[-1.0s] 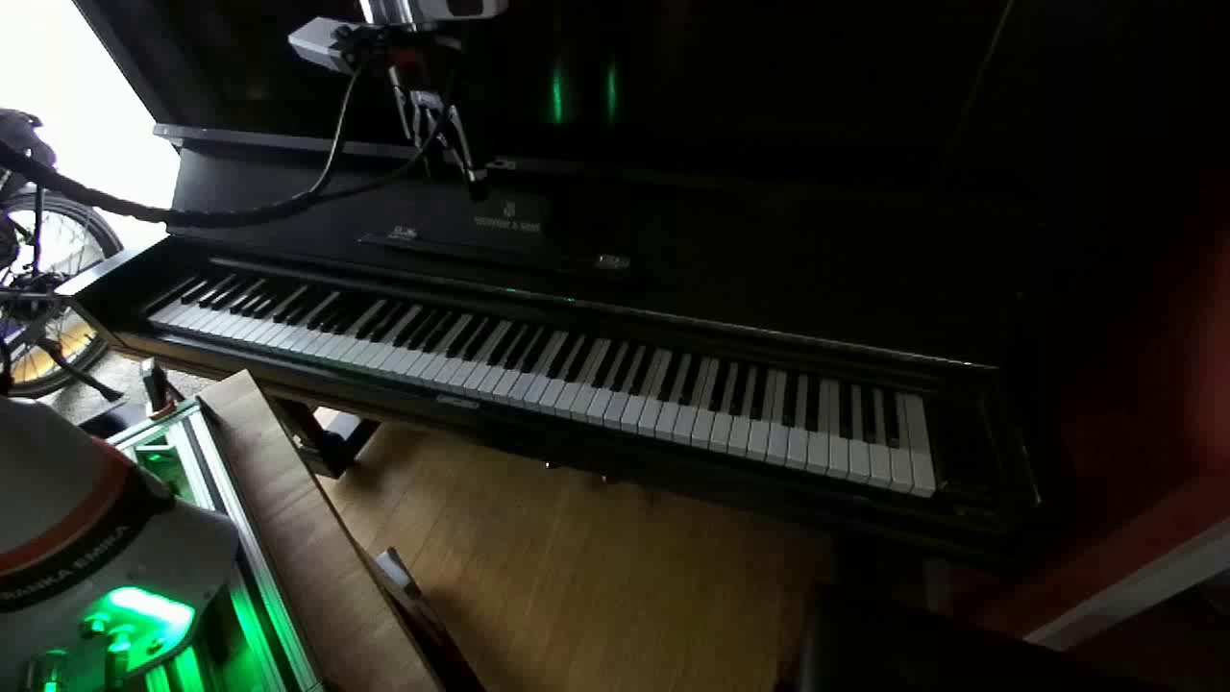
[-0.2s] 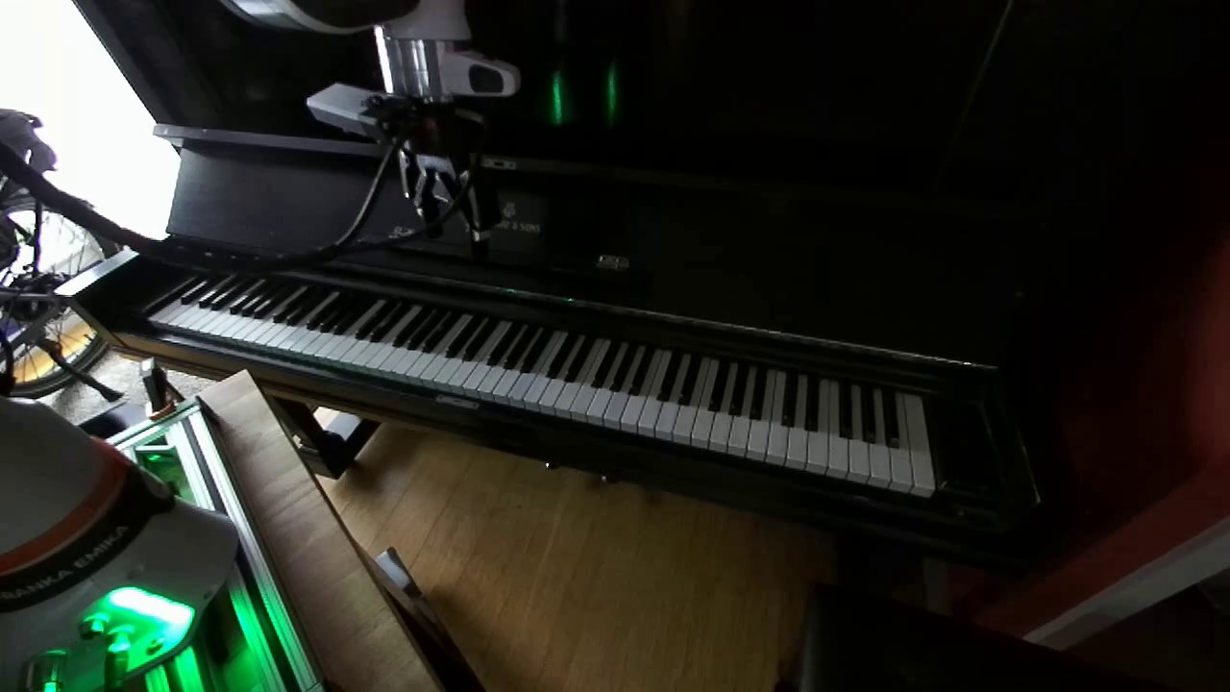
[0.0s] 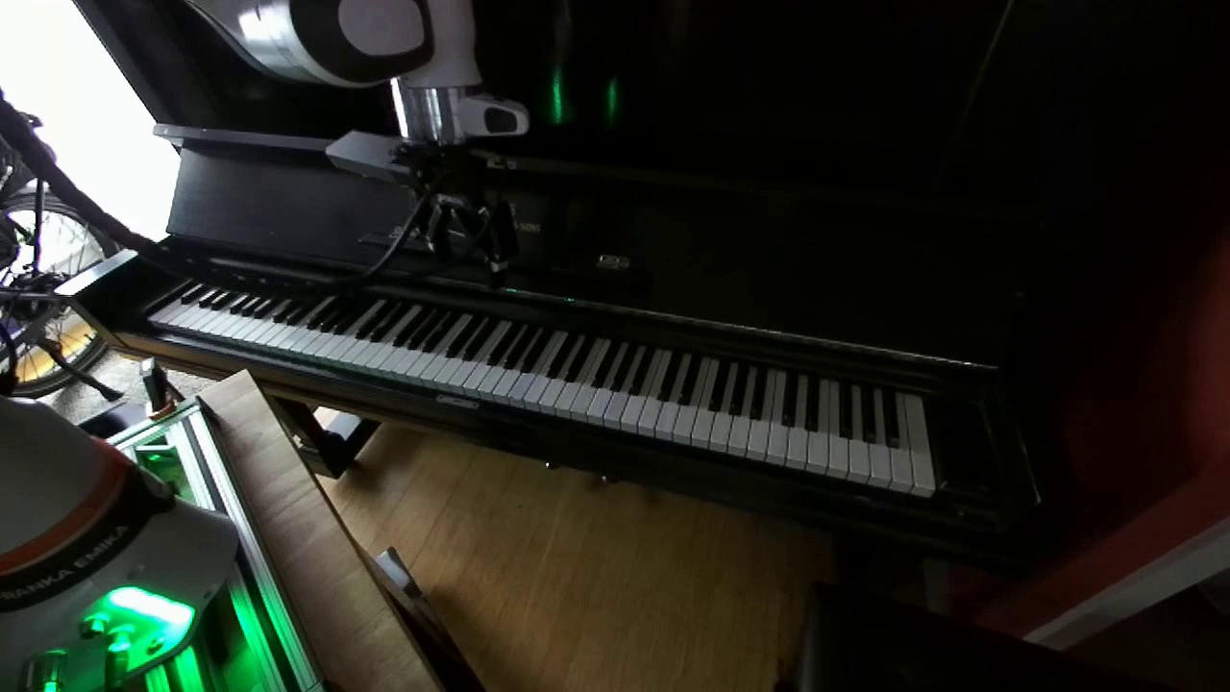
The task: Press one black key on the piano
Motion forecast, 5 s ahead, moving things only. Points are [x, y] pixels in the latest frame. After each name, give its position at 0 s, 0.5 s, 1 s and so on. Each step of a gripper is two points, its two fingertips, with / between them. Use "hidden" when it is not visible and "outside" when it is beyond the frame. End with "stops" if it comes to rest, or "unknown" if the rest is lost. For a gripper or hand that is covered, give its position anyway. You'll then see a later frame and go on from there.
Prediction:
gripper: [497, 286]/[449, 270] [546, 308]/[500, 290] [548, 304]/[502, 286] [546, 312]/[516, 298] [543, 327]/[539, 325] [553, 349]/[553, 349] [557, 351]/[556, 351] [561, 350]/[560, 350] [561, 353]/[561, 353] [563, 344]/[562, 344] [574, 325]/[550, 315]

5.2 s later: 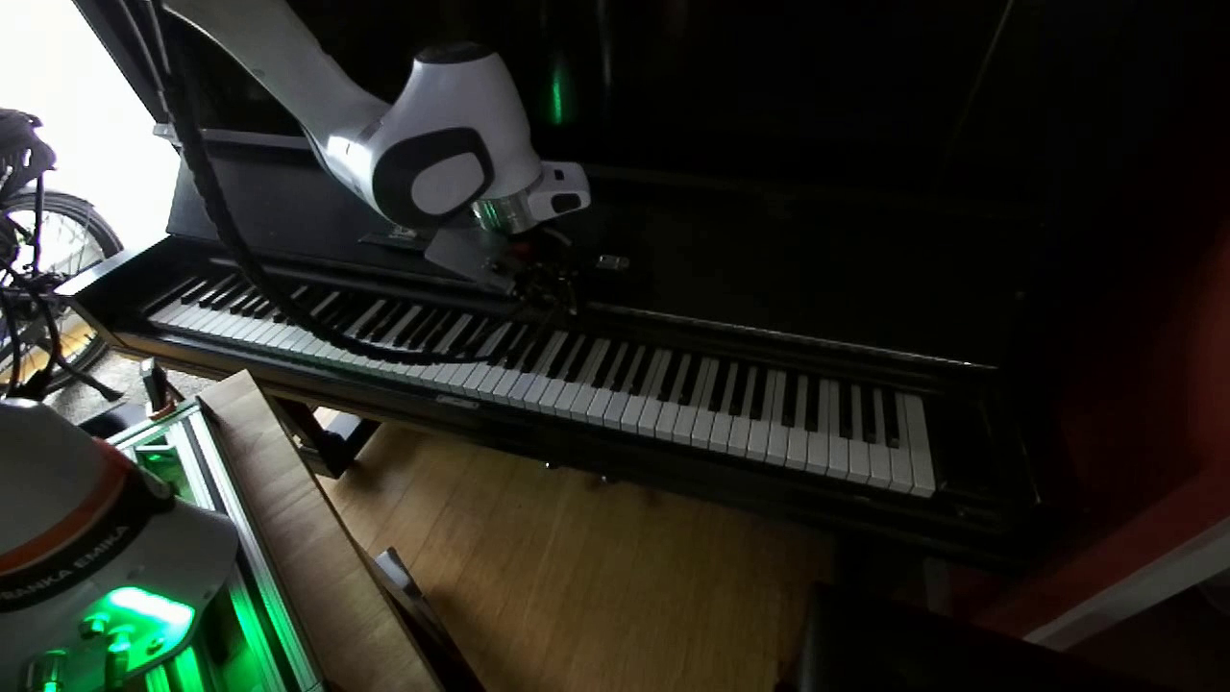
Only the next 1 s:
gripper: [575, 320]/[540, 306] [562, 304]/[515, 284] [539, 281]/[491, 259]

